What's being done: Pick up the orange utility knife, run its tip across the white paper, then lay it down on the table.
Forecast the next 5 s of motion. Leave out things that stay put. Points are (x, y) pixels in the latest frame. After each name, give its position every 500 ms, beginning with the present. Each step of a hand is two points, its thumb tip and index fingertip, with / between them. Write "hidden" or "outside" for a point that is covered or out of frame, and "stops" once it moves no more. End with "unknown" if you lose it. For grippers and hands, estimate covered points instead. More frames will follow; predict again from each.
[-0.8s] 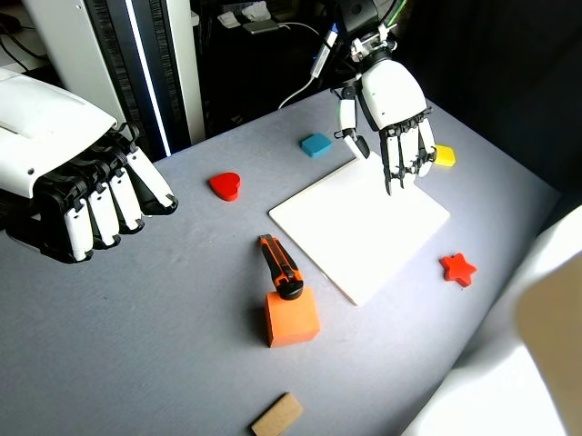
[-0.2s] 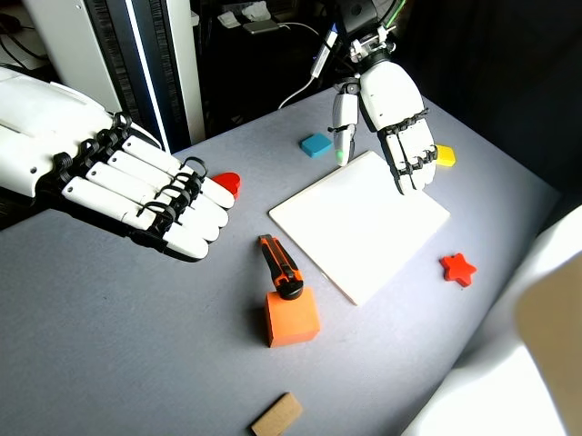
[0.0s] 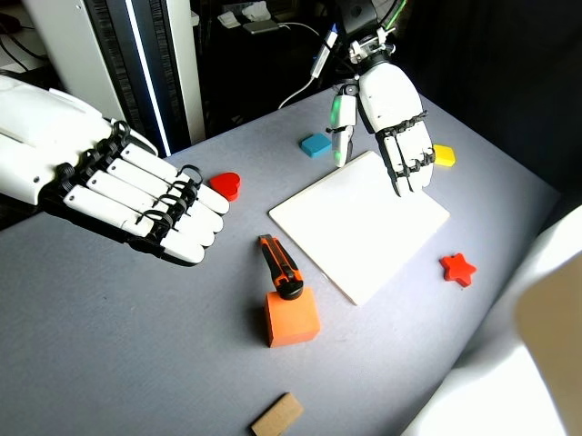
orange and black utility knife: (281, 267) (281, 267) (281, 267) (281, 267) (281, 267) (281, 267) (281, 267) hidden hidden (301, 255) (343, 238)
orange cube: (292, 317) (292, 317) (292, 317) (292, 317) (292, 317) (292, 317) (292, 317) (285, 318) (259, 331) (242, 341) (242, 341)
left robot hand: (156, 154)/(226, 207) (145, 200)/(259, 168) (181, 226)/(289, 196) (217, 253)/(319, 223) (235, 265)/(330, 236) (248, 274)/(337, 244) (260, 279)/(346, 251) (273, 275)/(325, 260) (279, 280)/(312, 260) (298, 283)/(321, 256) (340, 267)/(358, 243)
right robot hand: (339, 165)/(404, 195) (336, 165)/(402, 198) (339, 166)/(403, 200) (341, 167)/(404, 202) (341, 168)/(405, 203) (342, 169)/(405, 203) (344, 170)/(408, 205) (342, 170)/(405, 203) (344, 171)/(406, 204) (368, 175)/(432, 203) (405, 180)/(471, 201)

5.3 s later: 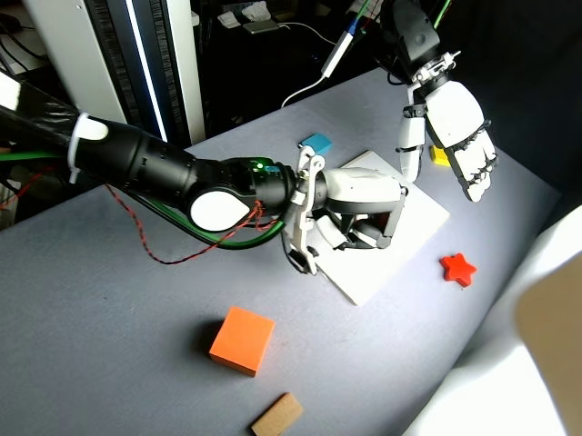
orange and black utility knife: (368, 220) (376, 215) (378, 219) (365, 234) (367, 243) (360, 225) (326, 208) hidden hidden (239, 239) (228, 253)
left robot hand: (366, 243)/(379, 227) (375, 243)/(383, 225) (380, 249)/(385, 229) (372, 268)/(378, 246) (378, 278)/(383, 255) (367, 257)/(379, 232) (295, 247)/(320, 221) (255, 265)/(280, 241) (242, 267)/(282, 241) (237, 258)/(309, 226) (227, 254)/(312, 223)
right robot hand: (410, 181)/(476, 201) (406, 185)/(471, 206) (406, 186)/(469, 207) (406, 187)/(469, 207) (405, 187)/(469, 207) (387, 186)/(451, 212) (355, 182)/(417, 217) (350, 182)/(411, 215) (352, 184)/(413, 215) (347, 185)/(406, 217) (343, 184)/(403, 218)

